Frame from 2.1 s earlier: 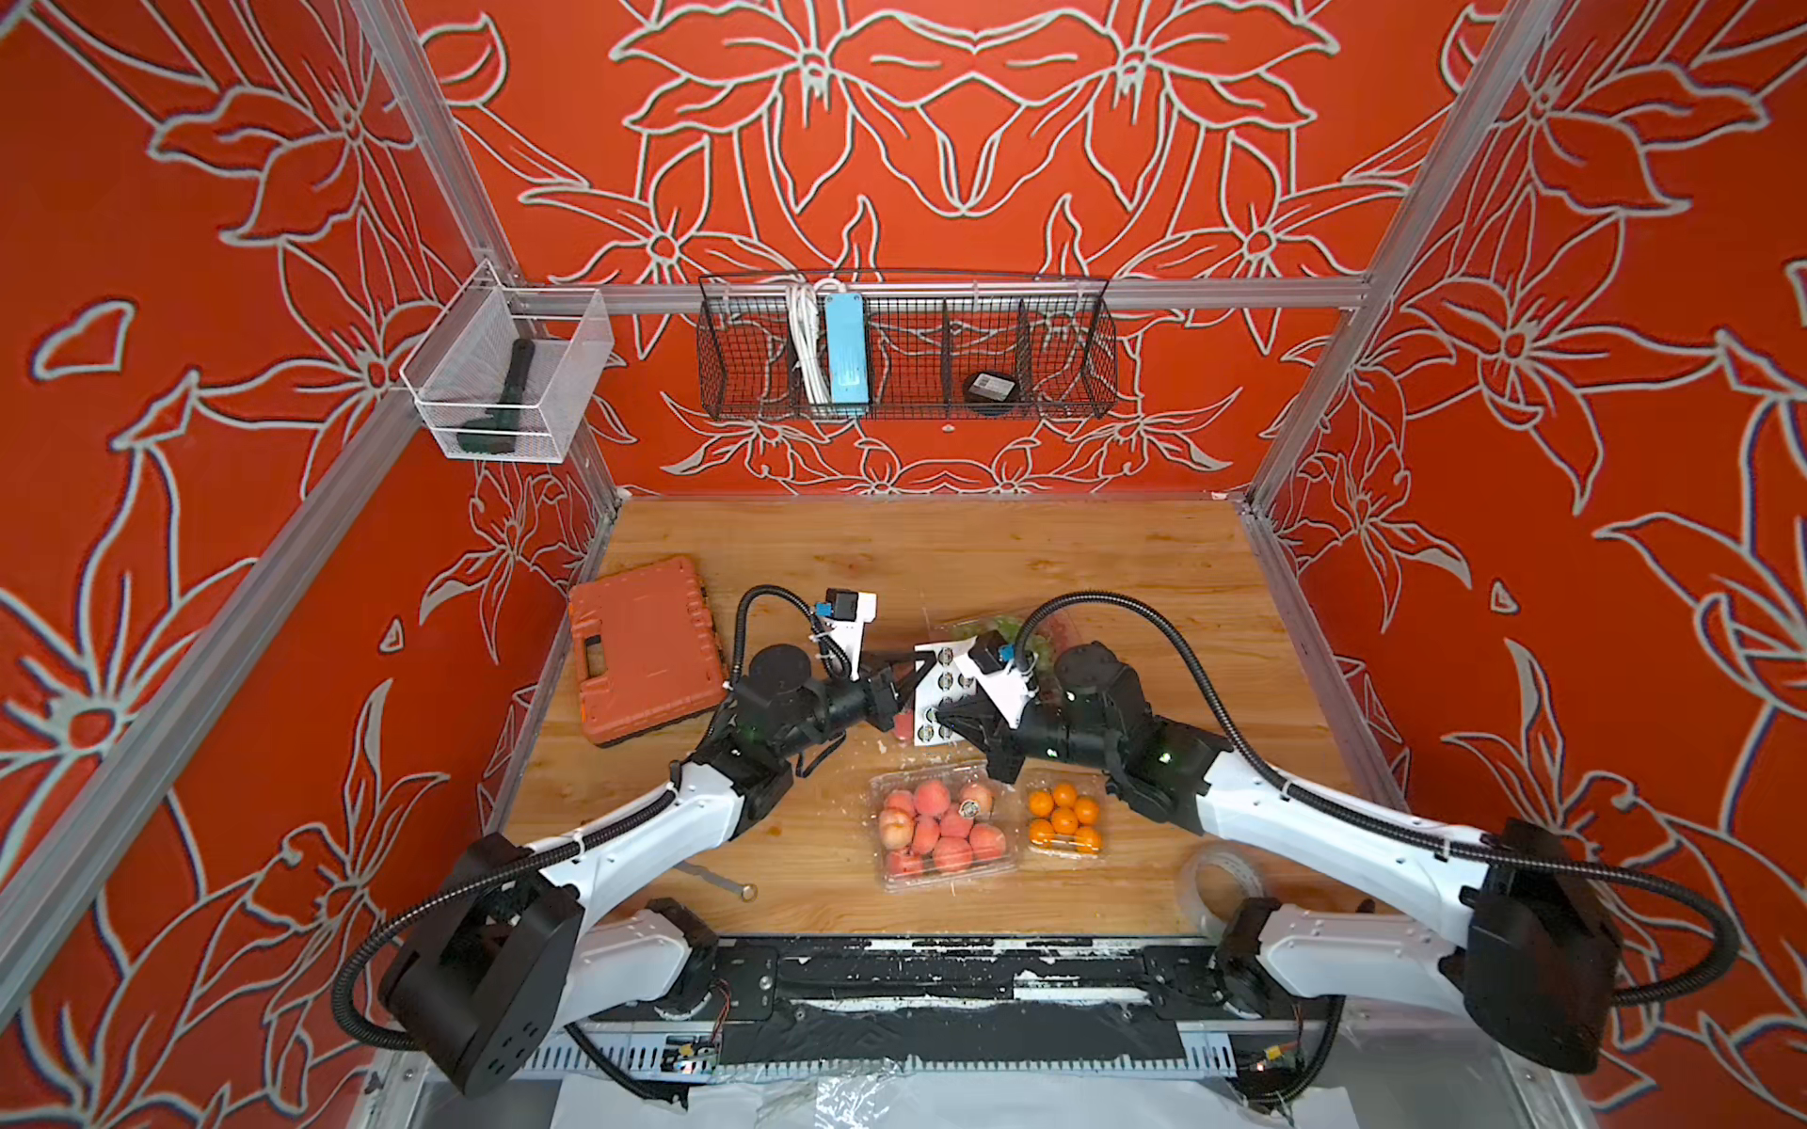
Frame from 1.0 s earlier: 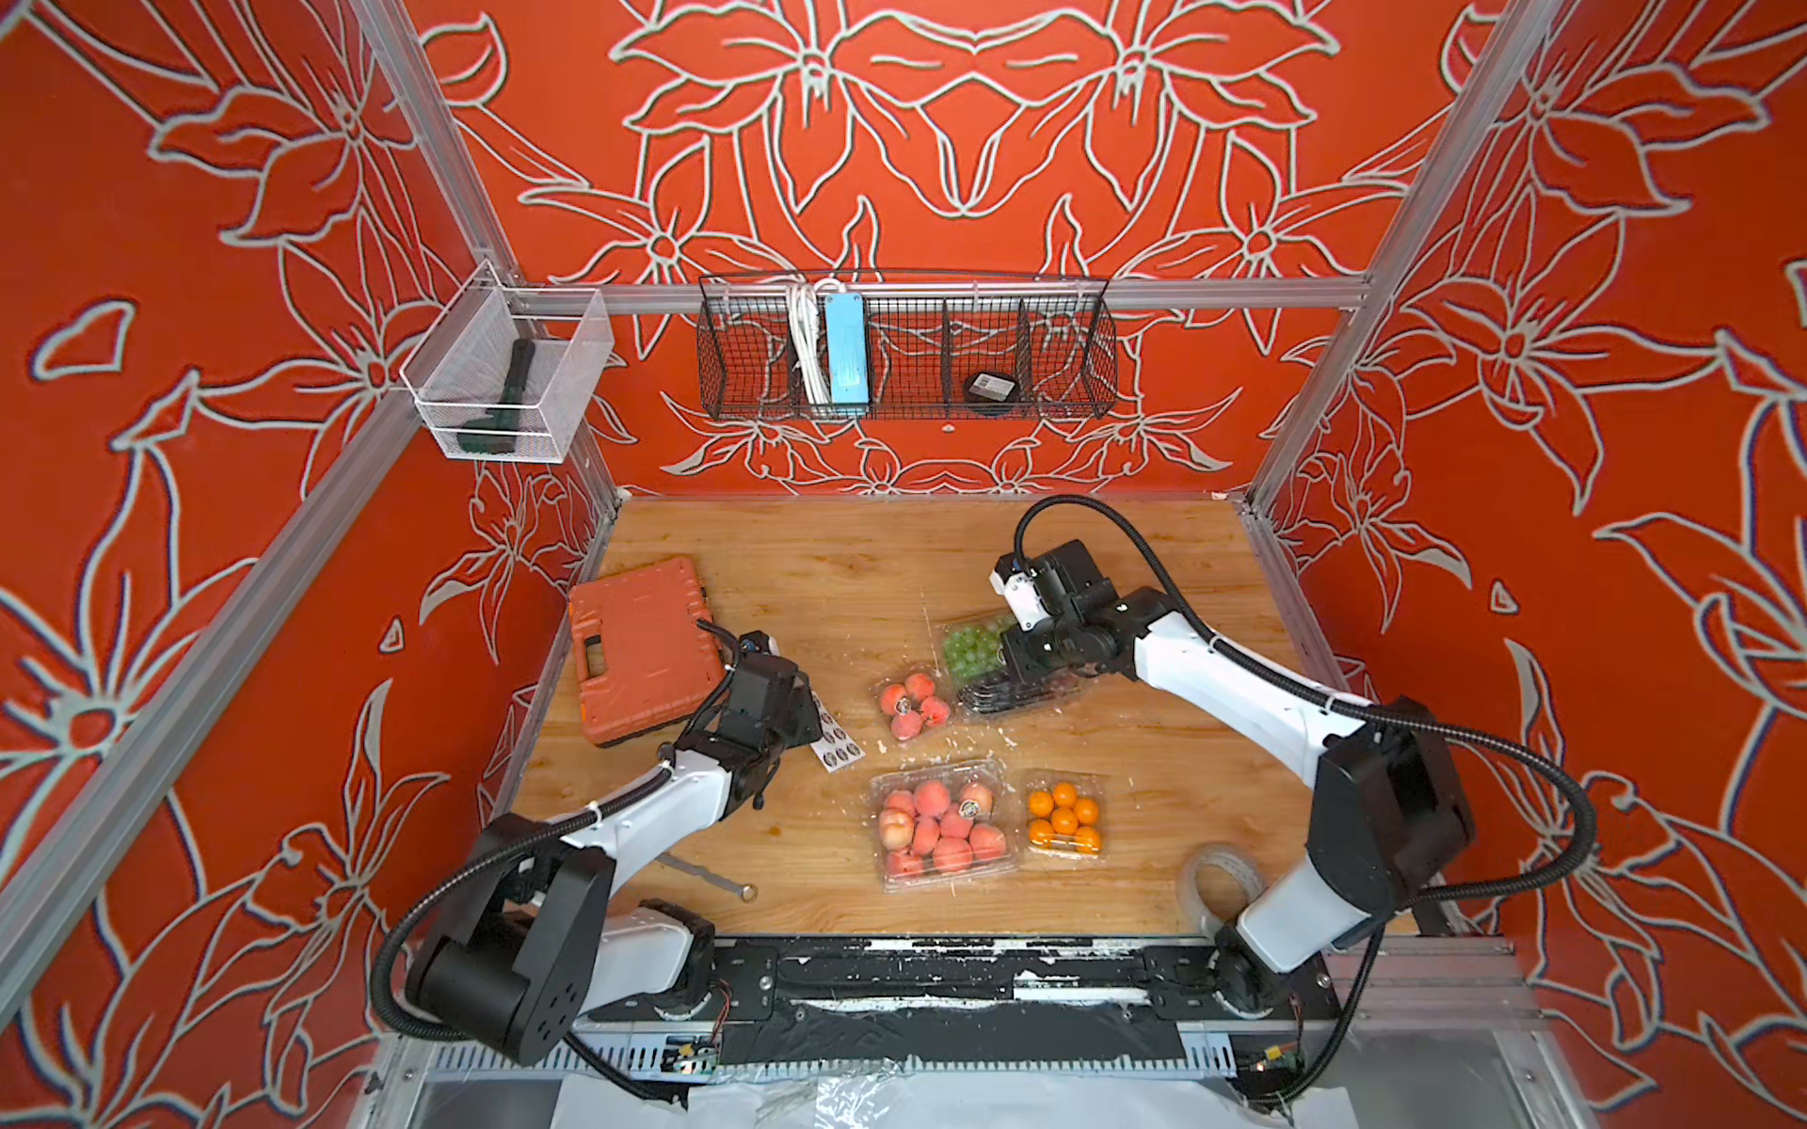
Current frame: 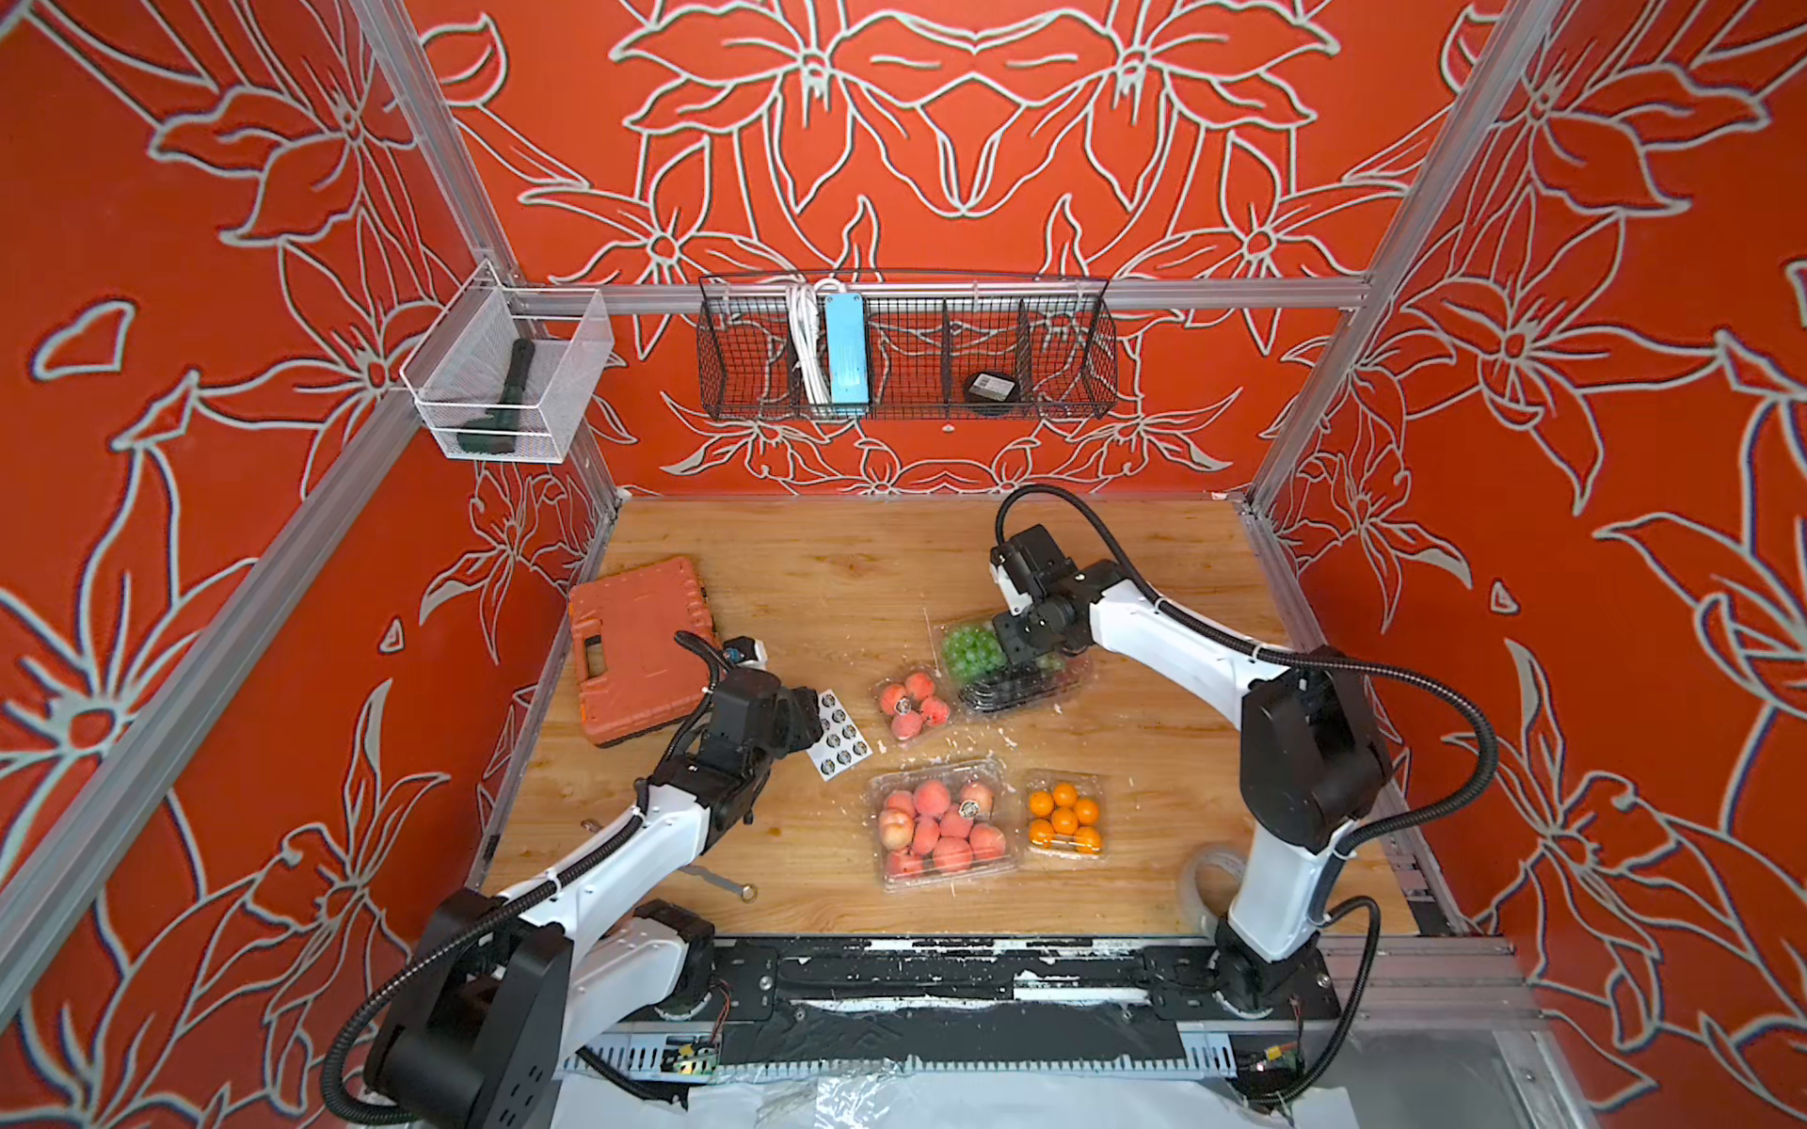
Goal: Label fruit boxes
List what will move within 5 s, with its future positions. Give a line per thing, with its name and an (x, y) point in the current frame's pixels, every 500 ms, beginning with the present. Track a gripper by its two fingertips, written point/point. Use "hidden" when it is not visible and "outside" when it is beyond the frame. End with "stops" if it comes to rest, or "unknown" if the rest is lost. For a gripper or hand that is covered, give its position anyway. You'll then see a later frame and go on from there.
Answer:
robot's left gripper: (770, 706)/(813, 694) (781, 701)/(824, 692) (787, 721)/(850, 709) (793, 730)/(857, 716) (791, 726)/(838, 712) (775, 739)/(828, 722) (788, 739)/(853, 718) (787, 740)/(849, 719) (803, 721)/(834, 711) (808, 734)/(810, 733) (825, 665)/(828, 664)
robot's right gripper: (1014, 638)/(1029, 637) (1018, 632)/(1028, 631) (1015, 627)/(1068, 629) (1016, 664)/(1066, 665) (1013, 673)/(1061, 674) (1021, 670)/(1065, 668) (1026, 675)/(1071, 672) (1027, 677)/(1070, 672) (1027, 680)/(1067, 674) (1029, 682)/(1069, 676) (989, 694)/(1025, 689)

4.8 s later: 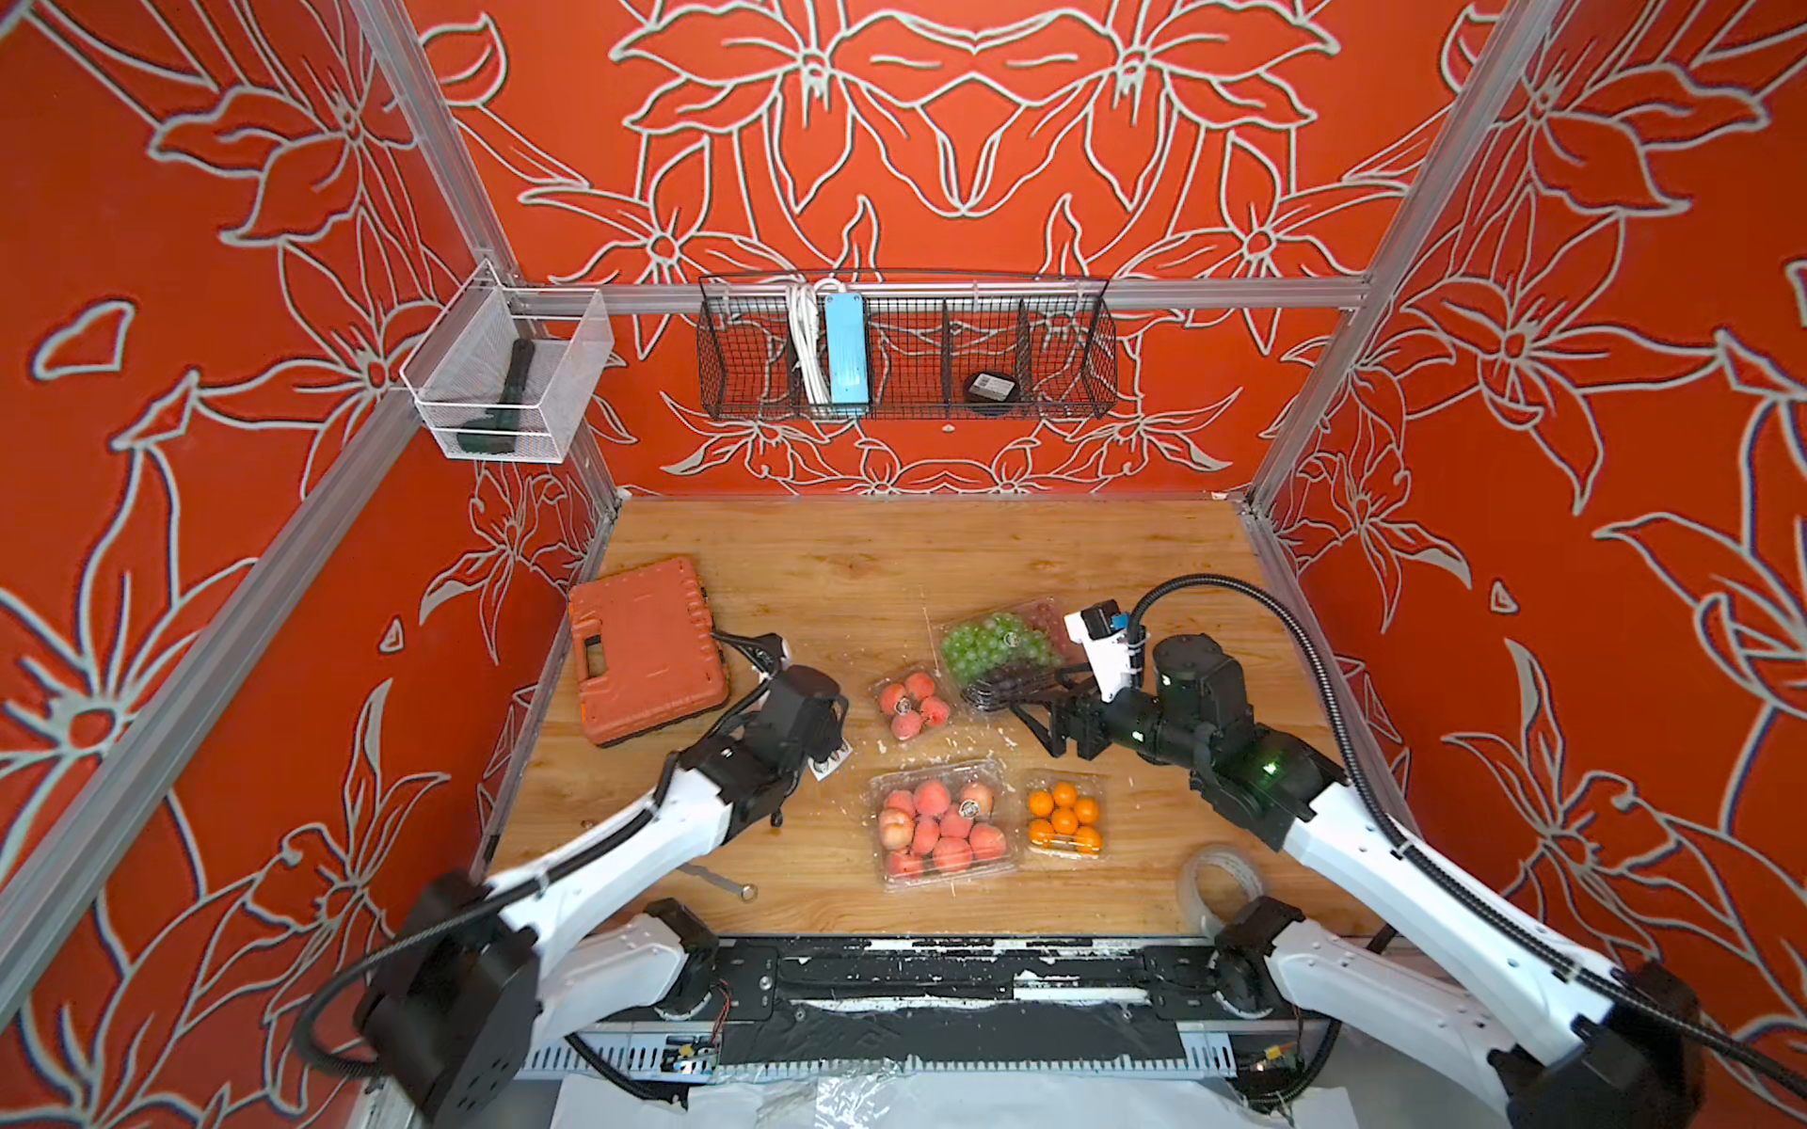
white sticker sheet: (822, 739) (884, 692) (889, 683) (901, 680) (971, 672) (968, 677) stops
robot's left gripper: (806, 703)/(809, 703) (874, 660)/(878, 662) (884, 653)/(886, 655) (873, 641)/(909, 665) (921, 701)/(936, 762) (934, 720)/(939, 760) (940, 717)/(946, 753) (941, 724)/(945, 749) (946, 731)/(946, 733) (948, 735)/(948, 736) (953, 745)/(953, 746)
robot's right gripper: (1011, 689)/(1052, 685) (939, 700)/(960, 689) (900, 699)/(911, 693) (911, 695)/(912, 695) (983, 691)/(983, 691) (982, 696)/(982, 695) (980, 699)/(980, 699) (979, 699)/(979, 698) (977, 699)/(977, 698) (986, 730)/(983, 723) (985, 728)/(984, 728)

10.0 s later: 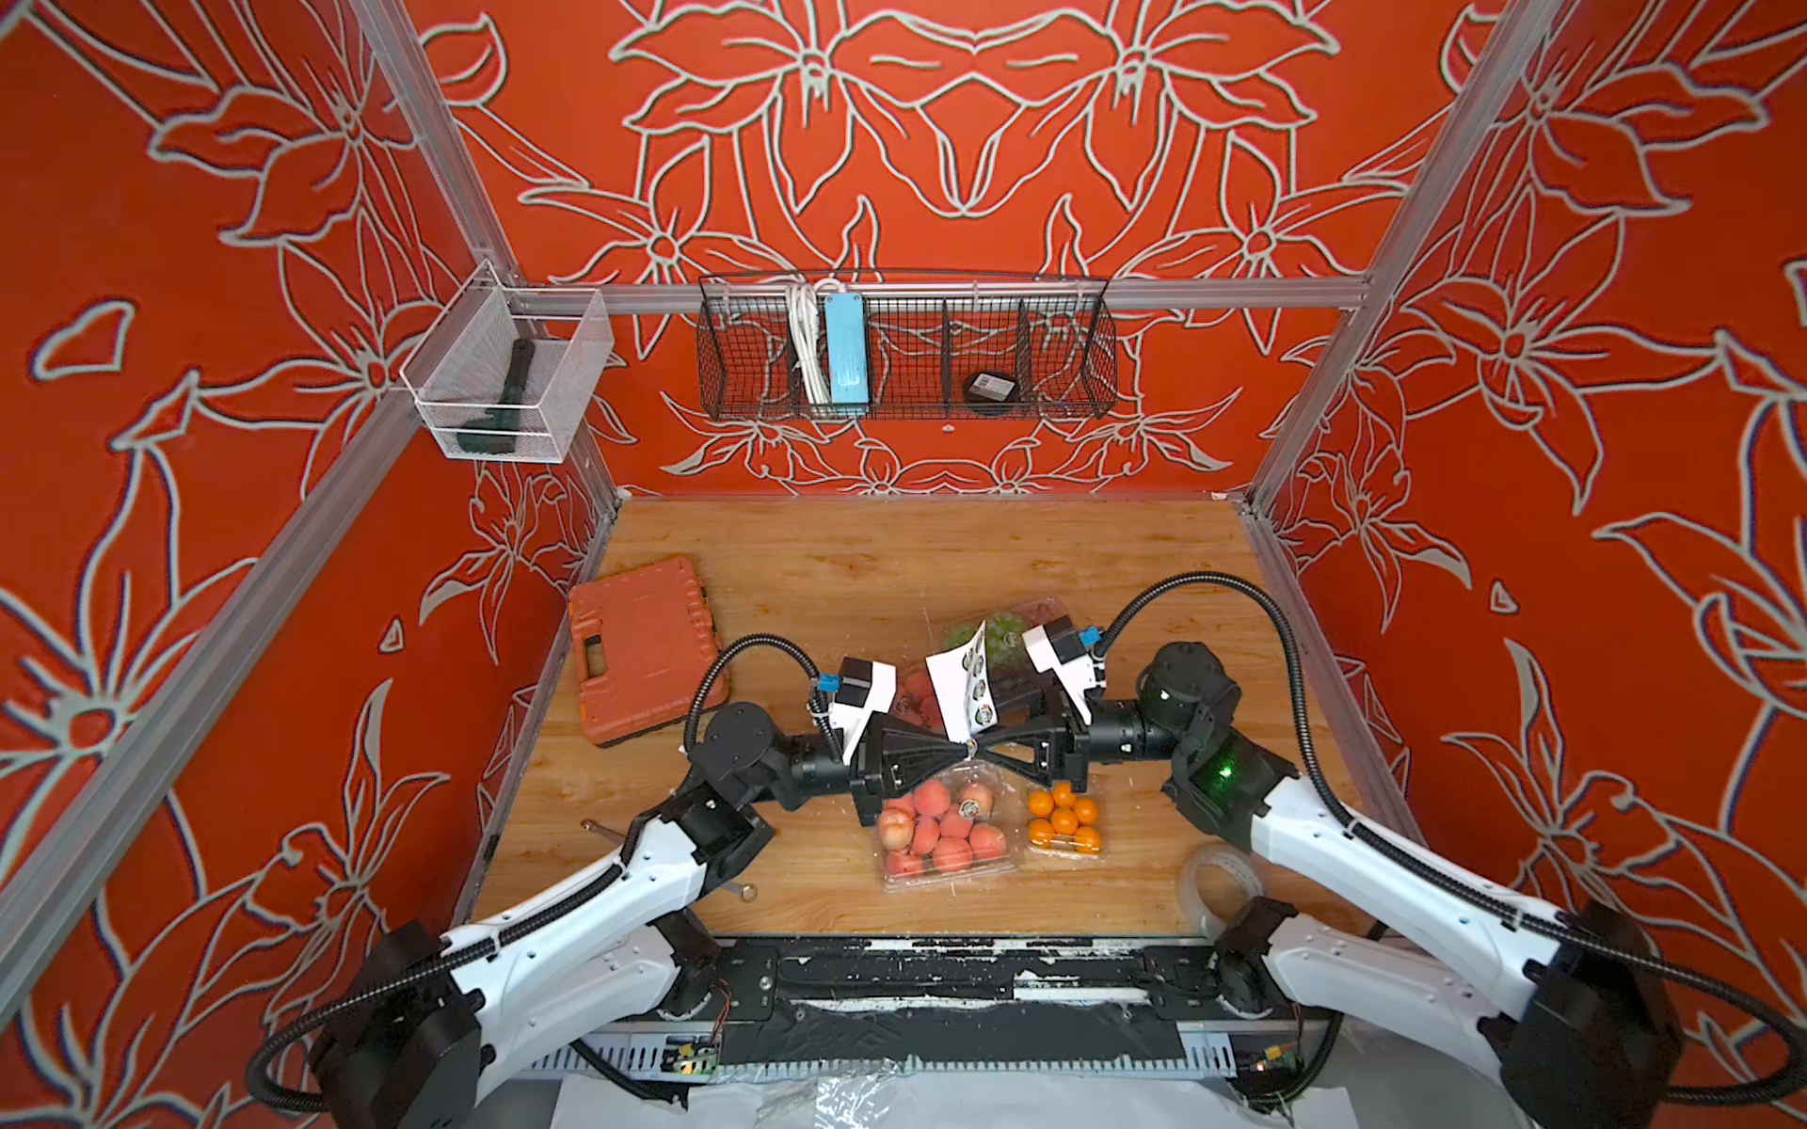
robot's left gripper: (965, 749)/(965, 751) (965, 749)/(965, 750) (965, 748)/(965, 749) (964, 748)/(964, 750) (963, 749)/(963, 750) (964, 751)/(964, 753) (967, 756)/(967, 758) (964, 772)/(964, 774) (965, 751)/(964, 792) (947, 705)/(950, 724) (941, 686)/(942, 688)
robot's right gripper: (970, 743)/(967, 732) (970, 744)/(967, 732) (971, 745)/(968, 732) (971, 743)/(968, 727) (970, 744)/(967, 725) (969, 731)/(968, 716) (980, 724)/(979, 712) (980, 736)/(977, 722) (982, 735)/(982, 734) (982, 740)/(982, 739) (1003, 703)/(1014, 686)

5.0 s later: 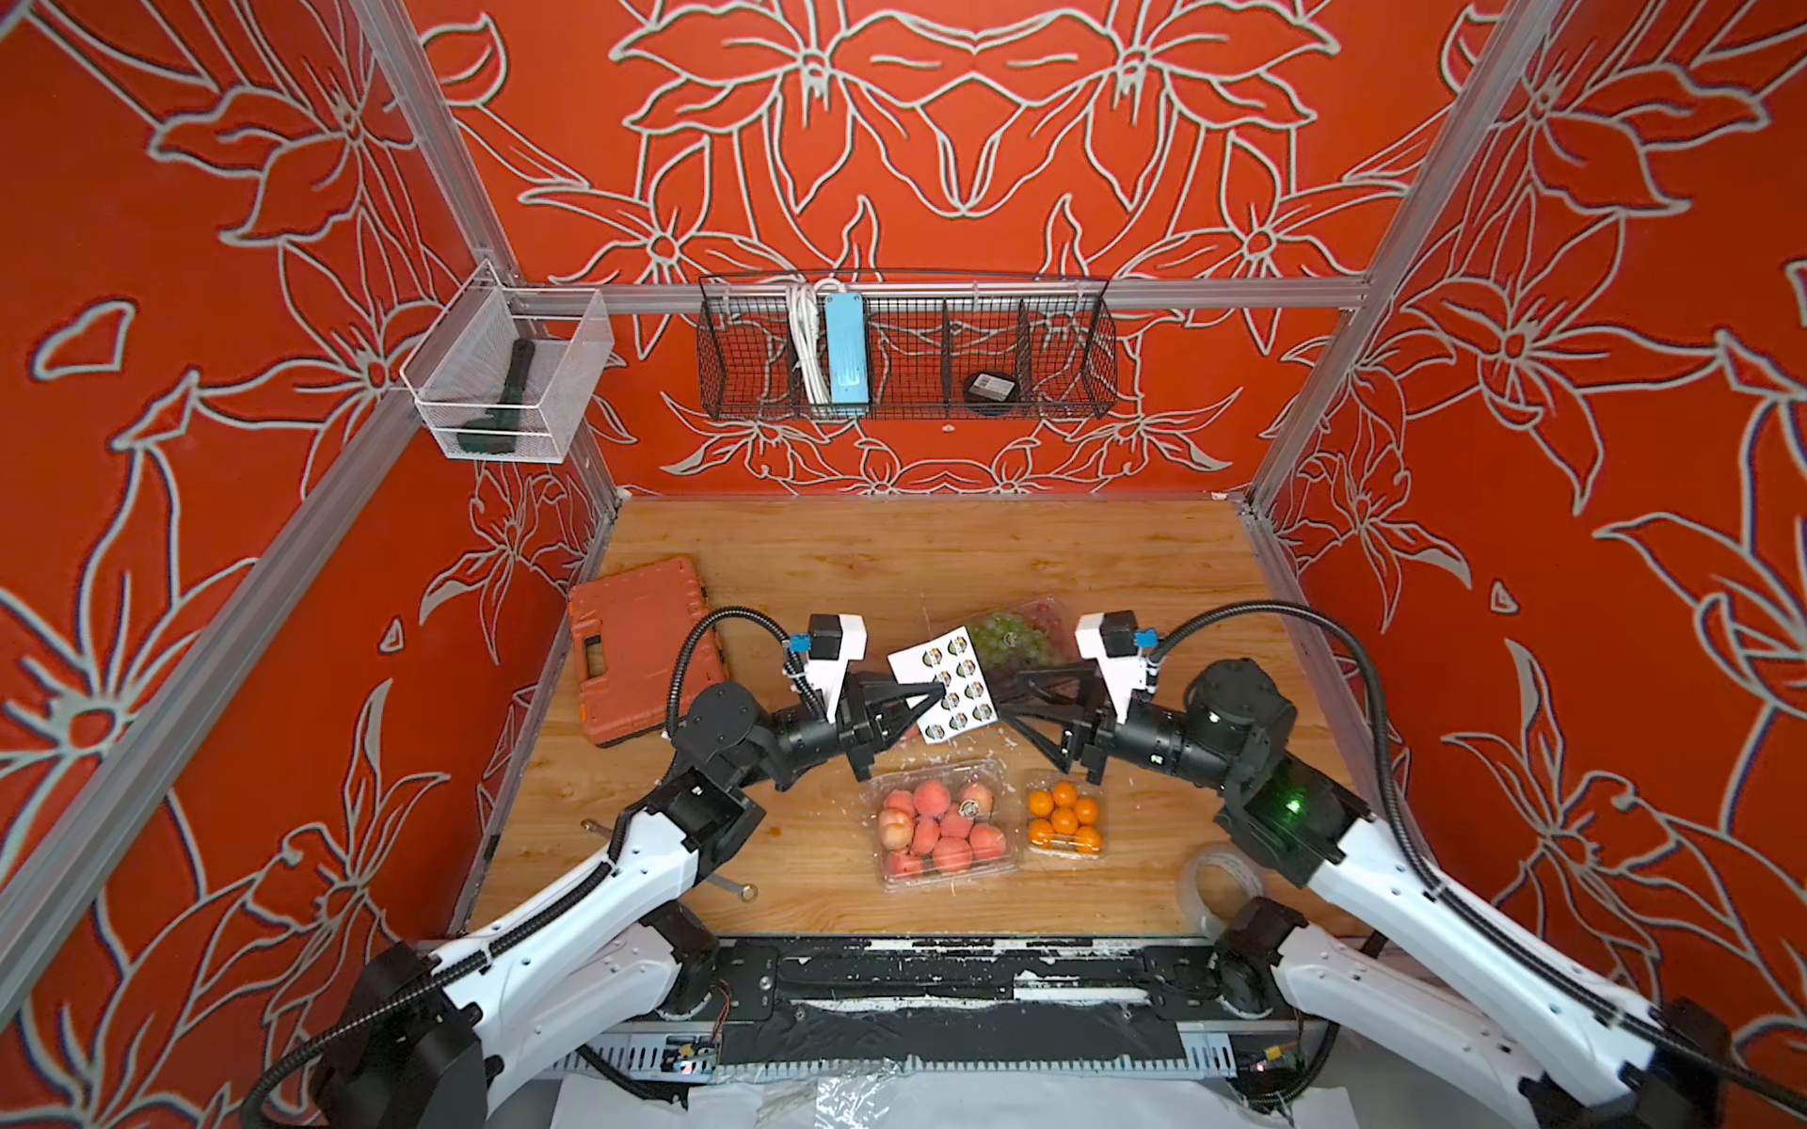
white sticker sheet: (943, 683) (918, 646) (918, 646) (918, 644) (915, 644) (901, 632) (851, 719) (838, 745) stops
robot's left gripper: (941, 687)/(942, 688) (918, 648)/(919, 648) (918, 646)/(919, 647) (918, 645)/(918, 645) (916, 643)/(917, 644) (900, 633)/(901, 634) (849, 712)/(850, 712) (826, 743)/(829, 743) (801, 747)/(836, 742) stops
robot's right gripper: (1002, 703)/(1014, 686) (933, 703)/(955, 685) (925, 701)/(941, 688) (913, 721)/(923, 709) (925, 699)/(936, 689) (944, 703)/(953, 695) (988, 764)/(996, 764) (1035, 794)/(1044, 798) (1040, 811)/(1049, 817) (1048, 813)/(1058, 819) (1059, 811)/(1073, 819)

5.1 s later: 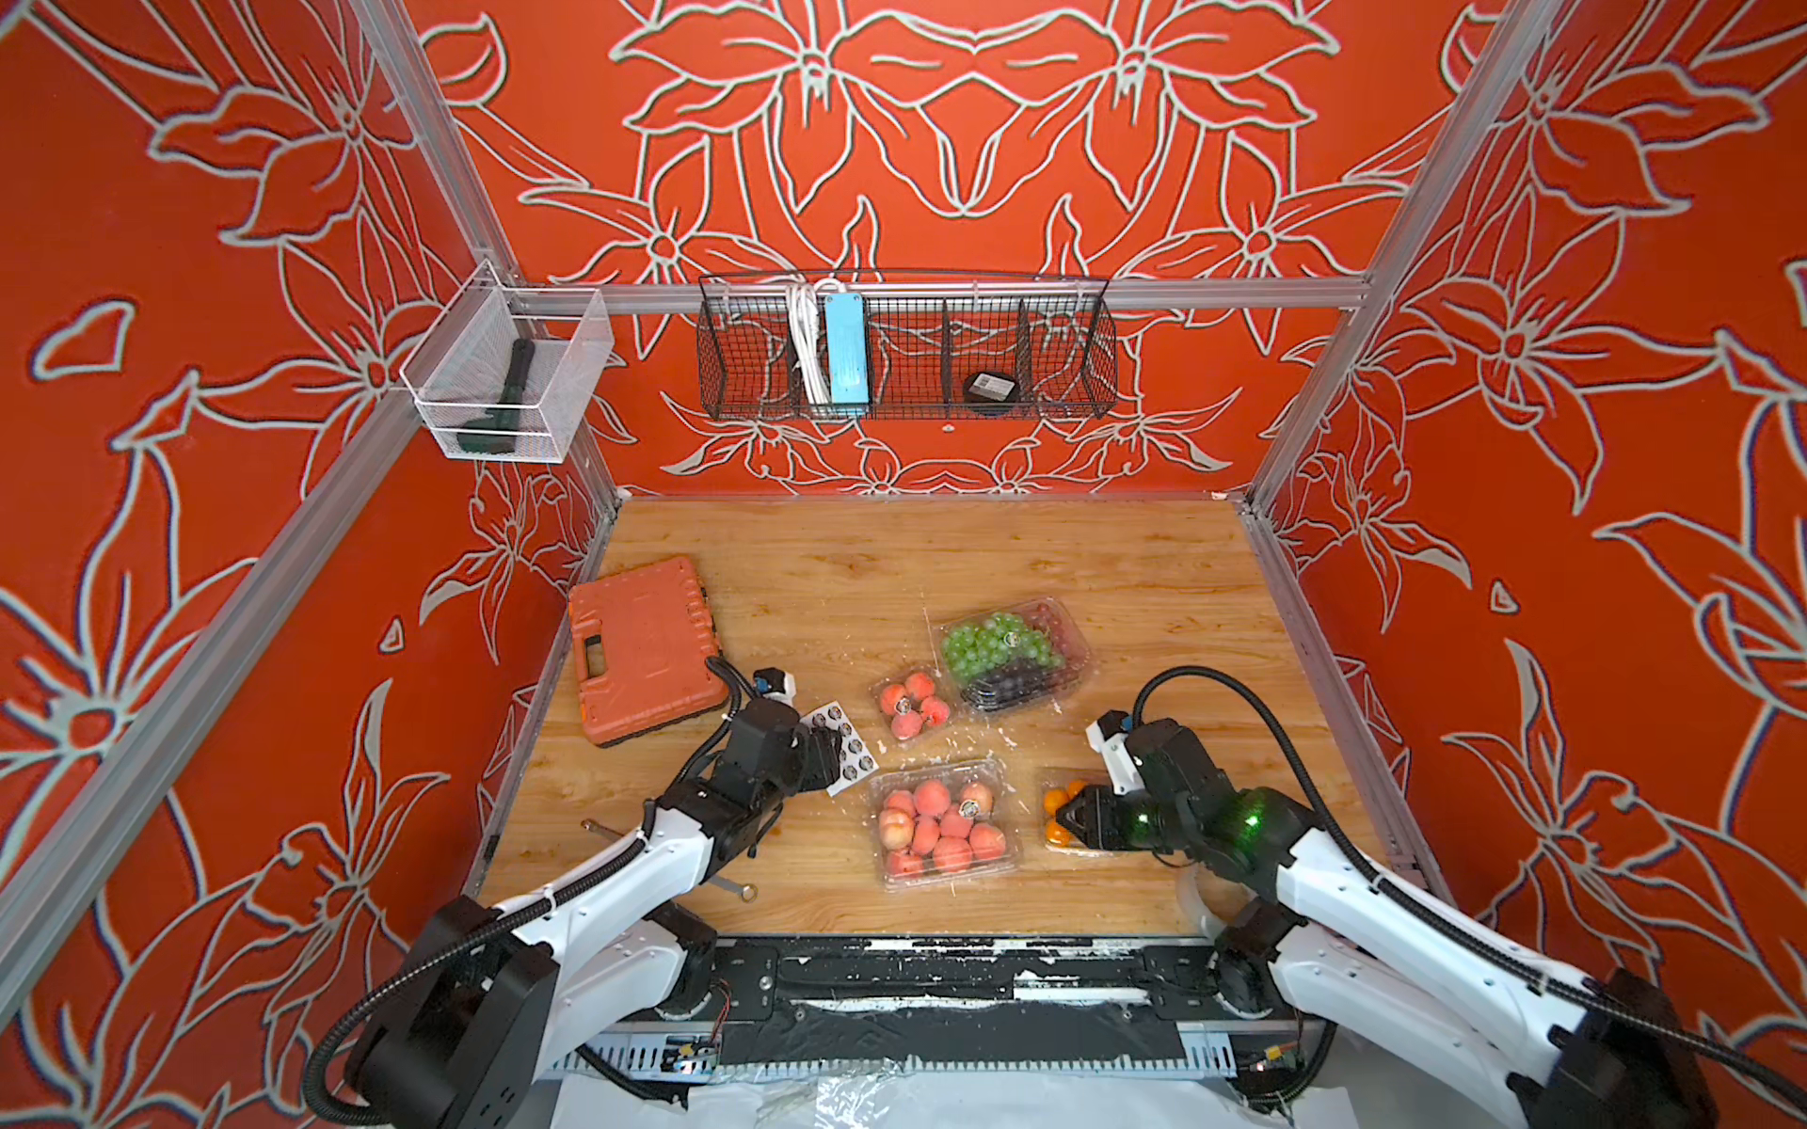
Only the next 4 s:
robot's left gripper: (800, 742)/(838, 736) (801, 742)/(839, 737) (803, 738)/(841, 733) (805, 737)/(842, 733) (781, 733)/(842, 723) (700, 651)/(773, 633) (687, 681)/(755, 671) (707, 669)/(774, 669) (717, 665)/(784, 669)
robot's right gripper: (1060, 810)/(1077, 819) (1071, 806)/(1108, 824) (1091, 811)/(1109, 818) (1101, 813)/(1106, 814) (1076, 779)/(1128, 792) (1106, 642)/(1178, 654) (1155, 655)/(1224, 677) stops

